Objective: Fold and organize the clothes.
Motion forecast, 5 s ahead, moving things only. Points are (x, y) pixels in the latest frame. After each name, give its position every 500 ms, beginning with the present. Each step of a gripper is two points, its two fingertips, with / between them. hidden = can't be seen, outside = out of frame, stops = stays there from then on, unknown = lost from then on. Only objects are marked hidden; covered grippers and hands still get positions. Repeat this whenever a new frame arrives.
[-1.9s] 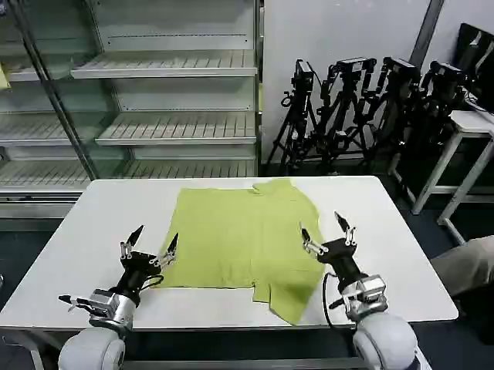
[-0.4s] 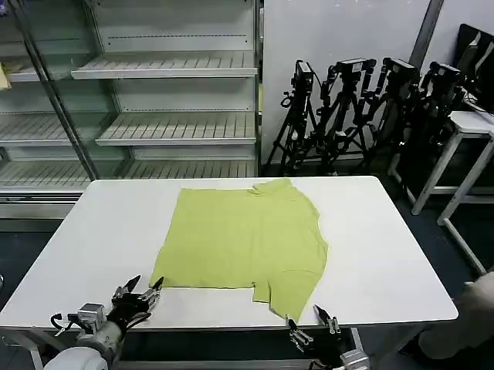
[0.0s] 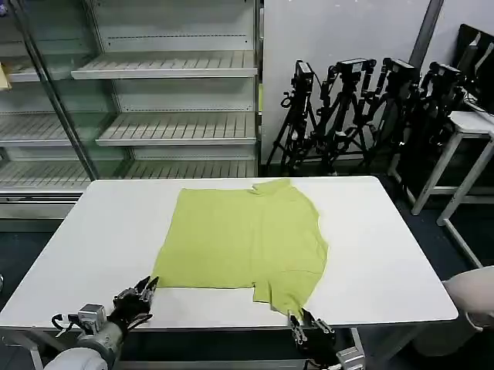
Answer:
lime green T-shirt: (245, 240) (246, 238) (247, 234) (246, 228) (245, 222) (245, 221) (245, 221) (245, 221) (246, 221) (247, 224) (243, 233)
robot's left gripper: (155, 278)/(155, 279) (156, 264)/(157, 264) (165, 241)/(165, 241) (169, 233)/(170, 233) (171, 231)/(171, 231) (158, 227)/(181, 229) (149, 229)/(173, 231) (153, 244)/(177, 246) (168, 248)/(169, 248) (167, 251)/(168, 251) (158, 262)/(159, 262)
robot's right gripper: (292, 310)/(292, 310) (292, 288)/(292, 288) (298, 252)/(298, 252) (300, 223)/(300, 223) (302, 218)/(302, 218) (288, 220)/(312, 213) (296, 232)/(321, 225) (305, 247)/(330, 240) (319, 252)/(319, 252) (318, 255)/(318, 255) (315, 267)/(315, 267)

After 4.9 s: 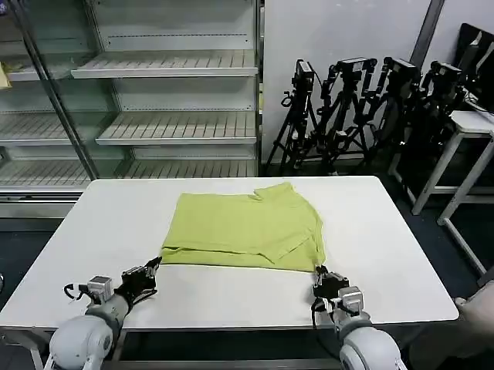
lime green T-shirt: (245, 230) (238, 245) (234, 256) stops
robot's left gripper: (160, 258)/(161, 258) (145, 277)/(146, 278) (120, 288)/(148, 290) (113, 266)/(142, 268) (121, 249)/(149, 252) (109, 248)/(138, 249) (92, 245)/(124, 248) (124, 237)/(153, 243) (132, 230)/(160, 236) (147, 223)/(172, 227) (157, 215)/(180, 216)
robot's right gripper: (316, 264)/(316, 264) (314, 281)/(314, 281) (298, 296)/(326, 287) (301, 276)/(331, 268) (297, 237)/(323, 232) (286, 215)/(311, 212) (278, 207)/(302, 203) (276, 205)/(299, 201) (272, 200)/(295, 195) (271, 204)/(293, 199) (267, 200)/(289, 195)

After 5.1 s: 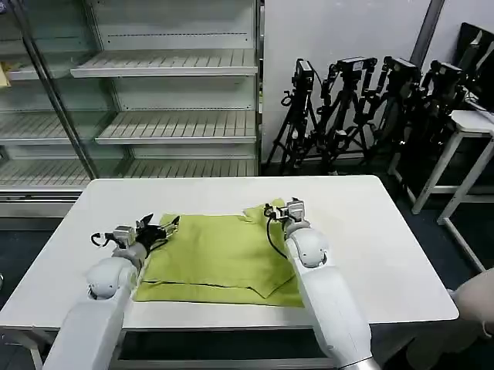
robot's left gripper: (156, 214)/(179, 215) (152, 214)/(174, 214) (164, 216)/(164, 216) (167, 218)/(168, 218) (166, 214)/(166, 214) (169, 212)/(169, 212) (173, 212)/(173, 212) (170, 214)/(170, 214) (169, 216)/(169, 216) (164, 217)/(165, 217) (161, 222)/(161, 222)
robot's right gripper: (267, 199)/(289, 194) (266, 203)/(287, 199) (275, 203)/(275, 203) (273, 201)/(273, 201) (272, 199)/(272, 199) (267, 199)/(289, 194) (267, 200)/(289, 196) (277, 203)/(277, 203) (277, 204)/(277, 204) (282, 200)/(282, 200) (288, 210)/(288, 210)

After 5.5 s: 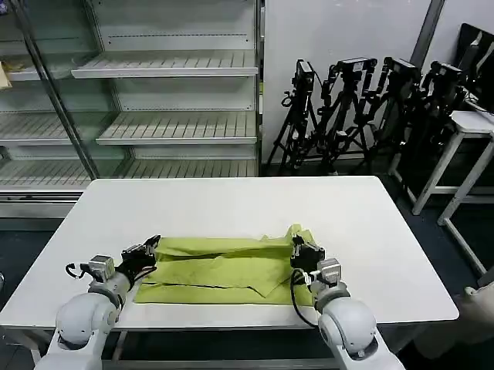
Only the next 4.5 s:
lime green T-shirt: (231, 270) (231, 272) (231, 273) (231, 273) (233, 273) (235, 273) (183, 272) (180, 273) (197, 275) (200, 276)
robot's left gripper: (159, 235)/(160, 235) (160, 246)/(160, 246) (139, 254)/(166, 255) (143, 263)/(169, 261) (161, 268)/(161, 268) (166, 269)/(166, 269) (114, 257)/(115, 257) (112, 244)/(113, 244) (200, 257)/(201, 257) (224, 259)/(225, 259)
robot's right gripper: (291, 232)/(291, 232) (281, 246)/(304, 239) (287, 250)/(313, 242) (287, 253)/(313, 245) (288, 258)/(314, 249) (288, 259)/(314, 251) (286, 257)/(313, 249) (287, 255)/(314, 247) (297, 254)/(324, 246) (296, 253)/(323, 245)

